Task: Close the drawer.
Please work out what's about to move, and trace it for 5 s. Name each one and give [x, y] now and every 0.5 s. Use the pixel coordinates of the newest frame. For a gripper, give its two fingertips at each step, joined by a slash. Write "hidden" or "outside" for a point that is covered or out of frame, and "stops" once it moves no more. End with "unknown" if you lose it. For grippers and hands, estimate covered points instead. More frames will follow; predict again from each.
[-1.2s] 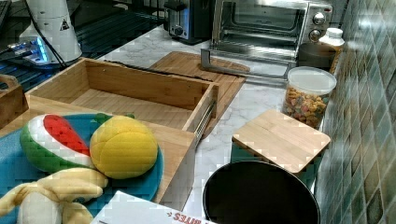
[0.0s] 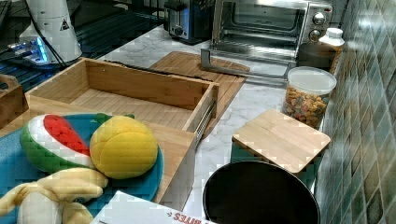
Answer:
wooden drawer with black handle: [129, 104] [129, 104] [129, 104] [129, 104] [124, 109] [111, 120] [99, 132] [87, 142] [82, 148] [76, 153] [71, 158]
black robot gripper: outside [187, 50]/[190, 49] [184, 63]/[187, 62] [178, 74]/[181, 73] [165, 80]/[168, 79] [156, 88]/[159, 87] [147, 96]/[150, 95] [139, 104]/[142, 102] [133, 108]/[136, 106] [127, 113]/[131, 111] [122, 117]/[126, 115]

